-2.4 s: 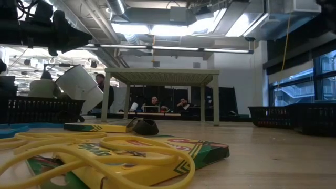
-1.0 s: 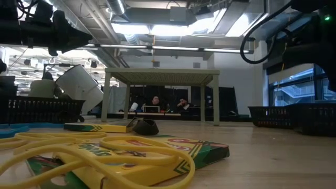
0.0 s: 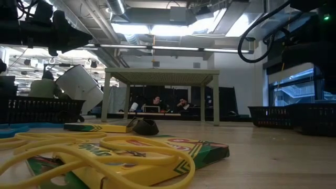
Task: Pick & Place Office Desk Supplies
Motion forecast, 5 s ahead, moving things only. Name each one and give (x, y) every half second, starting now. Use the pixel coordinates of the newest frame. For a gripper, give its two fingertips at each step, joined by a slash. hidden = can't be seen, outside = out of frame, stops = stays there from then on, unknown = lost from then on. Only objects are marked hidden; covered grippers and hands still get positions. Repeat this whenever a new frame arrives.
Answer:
wide black rubber band: (145, 127) (145, 127) (145, 127) (145, 127) (145, 127) (145, 127) (145, 127) (145, 127) (145, 127) (148, 119) (156, 85)
robot's left gripper: (89, 43)/(92, 38) (89, 43)/(92, 38) (89, 42)/(92, 38) (88, 44)/(91, 38) (92, 28)/(87, 16) (99, 43)/(93, 32) (113, 59)/(107, 52) (133, 78)/(121, 78) (158, 118)/(142, 126) (157, 129)/(153, 132) (172, 54)/(172, 54)
robot's right gripper: outside (334, 89)/outside (266, 52)/(280, 56) (209, 16)/(219, 26) (202, 24)/(214, 33) (200, 24)/(212, 32) (201, 24)/(212, 32) (201, 25)/(212, 33) (201, 25)/(212, 33) (201, 28)/(212, 36) (200, 25)/(212, 32)

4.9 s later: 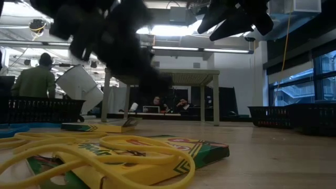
wide black rubber band: (156, 85) hidden hidden hidden hidden hidden hidden hidden (237, 17) (271, 45) (306, 73)
robot's left gripper: (168, 83)/(168, 83) outside outside outside outside outside outside outside (153, 7)/(158, 2) (151, 20)/(153, 12) (142, 2)/outside
robot's right gripper: (200, 26)/(212, 33) (175, 6)/(186, 13) outside outside outside outside outside outside (212, 26)/(212, 26) (313, 63)/(313, 63) outside

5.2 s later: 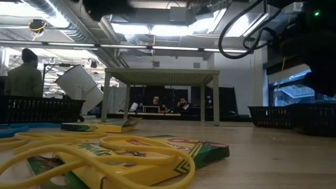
yellow Crayola crayon box: (98, 127) (98, 127) (98, 127) (98, 127) (98, 127) (98, 127) (109, 126) (128, 123) (136, 91) (122, 48) (91, 50)
robot's left gripper: (135, 13)/outside (112, 61)/(107, 56) (112, 61)/(107, 57) (108, 62)/(100, 58) (119, 97)/(112, 101) (133, 110)/(132, 117) (134, 120)/(136, 127) (134, 124)/(134, 124) (139, 64)/(139, 64) (117, 9)/(117, 9) (91, 23)/(91, 23)
robot's right gripper: (334, 87)/outside (326, 89)/outside outside (253, 45)/(252, 55) (242, 38)/(242, 48) stops

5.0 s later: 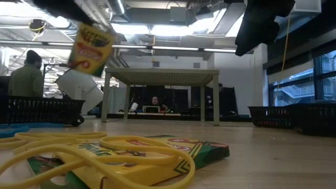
yellow Crayola crayon box: (91, 50) (55, 72) (33, 81) (30, 88) (28, 94) (28, 101) (29, 103) stops
curled black rubber band: (69, 118) (69, 118) (69, 118) (69, 118) (69, 118) (69, 118) (69, 118) (69, 118) (72, 116) (74, 113) (91, 92)
robot's left gripper: (91, 23)/(91, 23) (62, 51)/(62, 51) (47, 60)/(47, 60) (44, 70)/(44, 70) (43, 74)/(43, 74) (45, 74)/(45, 74) (63, 61)/(56, 56) (69, 93)/(60, 98) (74, 111)/(67, 117) (67, 124)/(67, 124) (101, 91)/(100, 91)
robot's right gripper: (240, 38)/(240, 49) (240, 38)/(240, 49) (240, 38)/(240, 49) (237, 39)/(238, 49) (235, 39)/(237, 49) (235, 39)/(237, 49) (236, 39)/(237, 49) (235, 39)/(237, 49) (233, 40)/(235, 48) (234, 40)/(235, 48) (230, 40)/(232, 48)

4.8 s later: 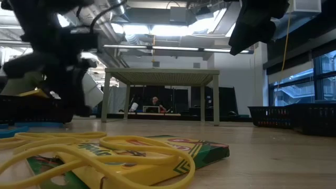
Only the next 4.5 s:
curled black rubber band: (76, 111) (115, 47) hidden hidden hidden hidden (184, 6) (268, 60) (312, 93) hidden
robot's left gripper: (84, 109)/(84, 109) (124, 51)/(124, 51) outside outside outside outside outside outside outside (117, 11)/(113, 5)
robot's right gripper: (233, 39)/(234, 48) (214, 22)/(214, 33) outside outside outside outside outside (272, 50)/(272, 50) (318, 80)/(319, 79) (312, 80)/(320, 79)

